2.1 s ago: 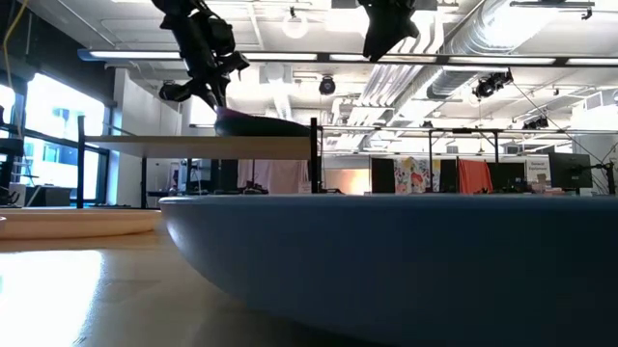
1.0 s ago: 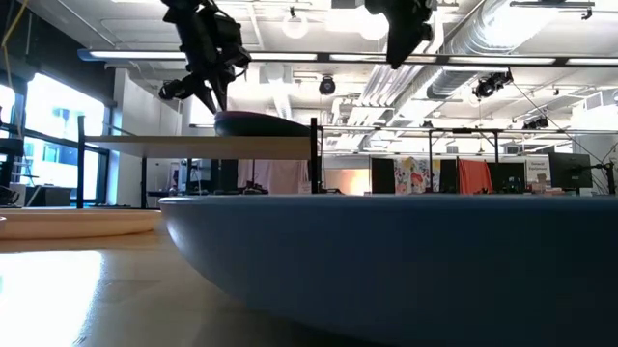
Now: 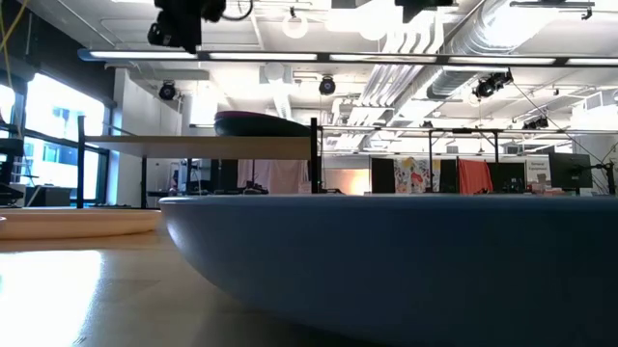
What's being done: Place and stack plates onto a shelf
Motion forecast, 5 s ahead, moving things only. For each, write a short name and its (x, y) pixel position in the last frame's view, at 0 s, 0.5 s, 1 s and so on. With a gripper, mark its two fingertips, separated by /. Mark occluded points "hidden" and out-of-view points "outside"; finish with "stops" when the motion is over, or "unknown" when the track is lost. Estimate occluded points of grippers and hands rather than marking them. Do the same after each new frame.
blue plate: (473, 264) (473, 264) (473, 264) (473, 264) (473, 264) (473, 264) (473, 264) (478, 264) (481, 263) (433, 198) (343, 80)
robot's left gripper: (194, 54)/(197, 47) (170, 35)/(169, 27) (174, 52)/(177, 41) (217, 47)/(223, 30) (219, 116)/(229, 103) (250, 150)/(263, 133) (251, 196)/(265, 181) (254, 198)/(268, 183) (258, 251)/(275, 239) (275, 241)/(277, 240) (226, 146)/(226, 145)
robot's right gripper: (400, 6)/(405, 21) (375, 12)/(382, 31) (403, 28)/(410, 39) (414, 1)/(419, 11) stops

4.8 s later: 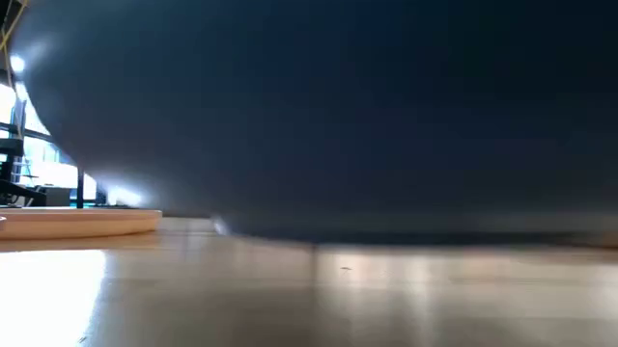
blue plate: (372, 101) (299, 49) (266, 35) (263, 36) (262, 54) (260, 88) (262, 111) stops
robot's left gripper: (261, 188)/(261, 188) (218, 92)/(218, 92) (224, 65)/(224, 64) (224, 43)/(224, 43) (229, 63)/(230, 63) (225, 94)/(225, 94) (225, 112)/(225, 112) (225, 117)/(226, 116) (219, 118)/(224, 116) (210, 112)/(216, 109) (198, 113)/(204, 111)
robot's right gripper: (419, 2)/(422, 10) (416, 0)/(420, 9) outside/(415, 8) (401, 5)/(407, 13) (396, 14)/(404, 21) stops

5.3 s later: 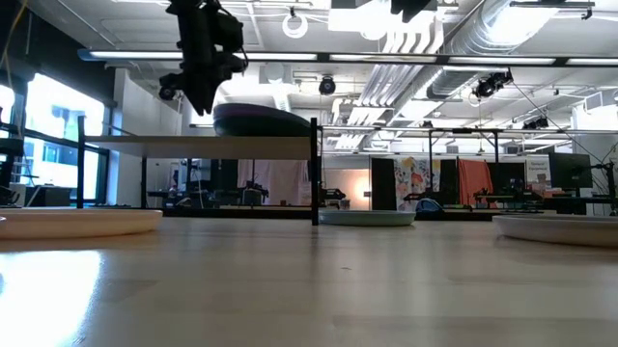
robot's left gripper: (202, 117)/(207, 115) (207, 121)/(212, 119) (202, 122)/(207, 121) (183, 91)/(187, 89) (233, 79)/(237, 76) (238, 114)/(242, 112) (225, 123)/(229, 121) (218, 123)/(222, 122) (191, 94)/(194, 92) (142, 67)/(145, 63) (132, 84)/(137, 79)
robot's right gripper: (396, 14)/(404, 21) (396, 14)/(404, 21) (396, 14)/(404, 22) (396, 14)/(404, 22) (372, 21)/(382, 28) (373, 21)/(382, 29) (373, 21)/(383, 29) (373, 21)/(383, 29) (374, 20)/(383, 29) (384, 19)/(392, 31) (449, 9)/(457, 22)

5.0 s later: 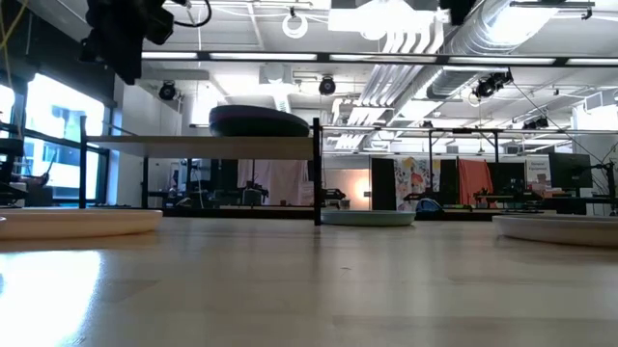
pink plate: hidden hidden hidden hidden hidden hidden hidden (610, 94) (513, 89) (390, 86) (293, 87)
robot's left gripper: (132, 84)/(137, 79) (166, 72)/(169, 65) (170, 74)/(172, 68) stops
robot's right gripper: (449, 9)/(457, 22) outside outside outside outside outside outside outside (473, 40)/(473, 40) (366, 71)/(366, 71) (300, 76)/(300, 76)

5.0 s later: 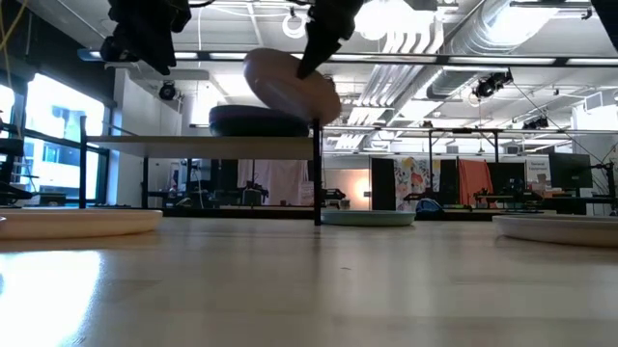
pink plate: (293, 87) (268, 77) (259, 87) (261, 96) (263, 104) (260, 103) (256, 104) (259, 112) stops
robot's left gripper: (169, 75)/(173, 68) (169, 76)/(175, 70) (170, 78)/(176, 73) (170, 79)/(177, 74) (170, 79)/(177, 74) (170, 79)/(177, 74) (170, 79)/(177, 74) (170, 79)/(177, 74) (172, 82)/(178, 77) (166, 86)/(173, 80) (154, 100)/(162, 95)
robot's right gripper: (300, 76)/(300, 76) (289, 76)/(289, 76) (289, 89)/(289, 89) (294, 99)/(294, 99) (292, 103)/(292, 103) (293, 113)/(293, 113) (290, 111)/(287, 108) (295, 114)/(291, 110) (303, 102)/(300, 99) (360, 107)/(358, 109) (369, 98)/(370, 102)

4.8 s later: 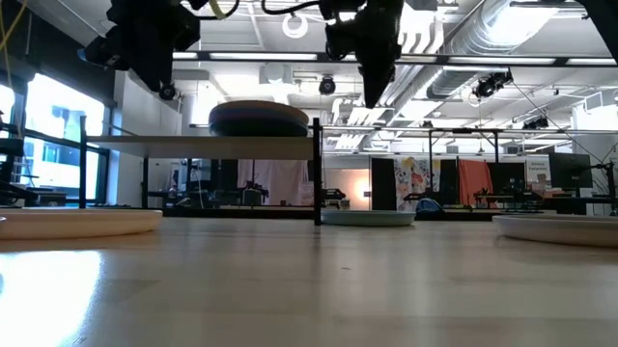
orange plate: (64, 224) (64, 224) (64, 224) (64, 224) (64, 224) (64, 224) (65, 220) (62, 195) (54, 141) (53, 88) (52, 56)
robot's left gripper: (159, 91)/(167, 85) (144, 117)/(151, 113) (135, 155)/(143, 155) (132, 172)/(142, 173) (135, 203)/(146, 205) (118, 227)/(128, 231) (116, 229)/(117, 229) (109, 196)/(109, 196) (97, 95)/(97, 95) outside outside
robot's right gripper: (369, 104)/(369, 107) (381, 84)/(382, 89) (417, 67)/(415, 71) (420, 31)/(418, 35) (421, 26)/(419, 30) (421, 26)/(419, 30) (421, 26)/(419, 30) (420, 26)/(418, 30) (418, 26)/(417, 30) (416, 25)/(415, 30) (411, 36)/(411, 39)

